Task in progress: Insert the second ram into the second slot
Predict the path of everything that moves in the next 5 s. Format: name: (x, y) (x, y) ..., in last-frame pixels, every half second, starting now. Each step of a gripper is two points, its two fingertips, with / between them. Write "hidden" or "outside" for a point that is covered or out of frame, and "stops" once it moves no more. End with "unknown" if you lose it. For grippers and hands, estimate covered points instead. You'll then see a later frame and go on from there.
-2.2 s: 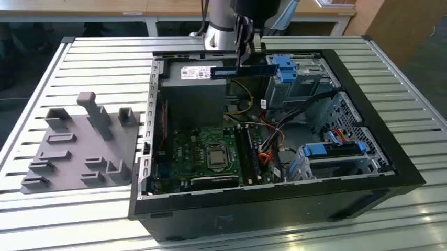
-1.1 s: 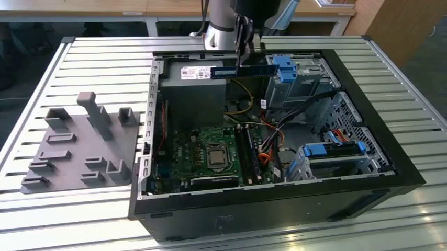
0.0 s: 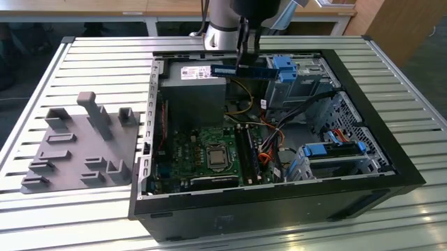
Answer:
blue RAM stick: (244, 72) (245, 74) (246, 76) (246, 77) (246, 79) (246, 80) (247, 82) (247, 85) (248, 88) (248, 90) (248, 93)
gripper: (242, 73)/(242, 74) (242, 74)/(242, 75) (243, 77)/(243, 78) (243, 78)/(243, 79) (243, 79)/(243, 80) (244, 80)/(243, 82) (245, 85)/(244, 87) (246, 89)/(245, 90) (246, 90)/(245, 91) stops

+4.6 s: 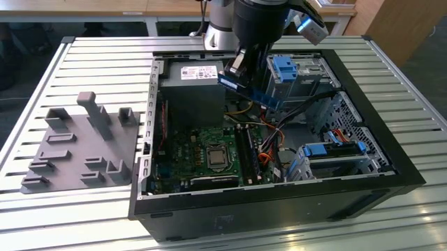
blue RAM stick: (248, 91) (249, 93) (249, 96) (250, 99) (250, 102) (250, 105) (250, 107) (251, 108) stops
gripper: (246, 91)/(245, 93) (246, 93)/(245, 94) (246, 94)/(244, 95) (246, 95)/(244, 96) (246, 97)/(244, 97) (246, 98)/(244, 99) (246, 100)/(244, 100) (246, 100)/(244, 101) (247, 101)/(245, 101) stops

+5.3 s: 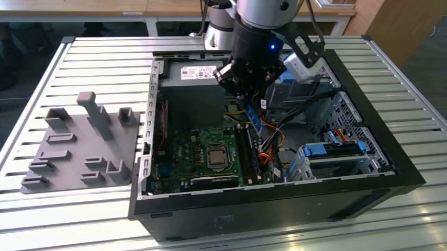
blue RAM stick: (251, 112) (249, 114) (248, 115) (247, 118) (247, 121) (247, 124) (247, 128) (247, 133) (247, 138) (247, 140) (247, 143)
gripper: (247, 104)/(245, 105) (247, 105)/(245, 106) (247, 107)/(245, 107) (247, 109)/(245, 109) (247, 112)/(245, 112) (247, 116)/(245, 116) (246, 121)/(244, 121) (247, 127)/(245, 127) (246, 130)/(244, 130) (246, 133)/(244, 133) (245, 135)/(243, 135)

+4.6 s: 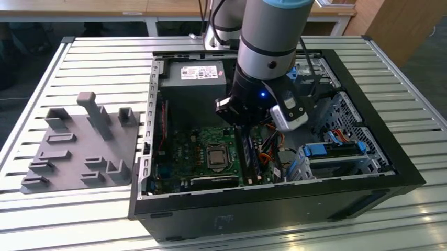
blue RAM stick: (247, 141) (247, 143) (247, 144) (247, 145) (247, 147) (246, 148) (246, 149) (246, 150) stops
gripper: (246, 133)/(244, 134) (245, 136)/(243, 136) (246, 137)/(244, 138) (245, 138)/(244, 138) (245, 140)/(243, 140) (245, 142)/(243, 142) (245, 144)/(243, 144) stops

